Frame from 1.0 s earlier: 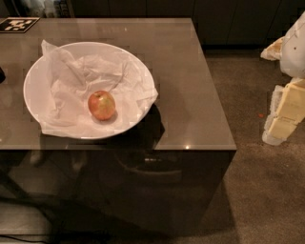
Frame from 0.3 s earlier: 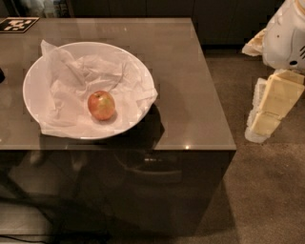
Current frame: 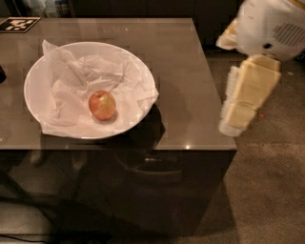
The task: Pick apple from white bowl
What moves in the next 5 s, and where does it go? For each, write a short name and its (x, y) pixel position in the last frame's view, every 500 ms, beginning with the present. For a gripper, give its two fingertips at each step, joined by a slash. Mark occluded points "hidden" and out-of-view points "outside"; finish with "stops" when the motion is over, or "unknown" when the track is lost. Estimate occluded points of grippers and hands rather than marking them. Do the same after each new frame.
robot gripper: (229, 132)/(218, 44) (160, 109)/(156, 26) (121, 89)/(123, 12) (111, 87)/(115, 12) (103, 86)/(108, 14) (105, 93)/(111, 29) (110, 102)/(116, 44) (104, 104)/(111, 48) (99, 106)/(105, 52) (89, 117)/(97, 63) (92, 118)/(99, 66)

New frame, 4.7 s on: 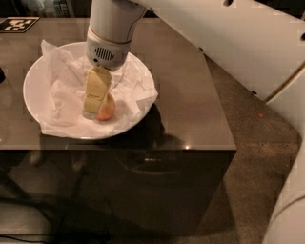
red-yellow apple: (102, 105) (102, 105) (102, 105) (102, 105) (102, 105) (102, 105) (102, 105) (99, 109) (98, 108) (97, 101) (98, 86)
robot gripper: (90, 117)/(97, 63) (92, 119)/(100, 67) (93, 121)/(102, 71) (93, 124)/(102, 75) (93, 127)/(102, 79) (92, 131)/(102, 84) (92, 131)/(102, 88) (94, 126)/(101, 97) (94, 123)/(100, 98) (93, 116)/(99, 91) (94, 101)/(101, 76)

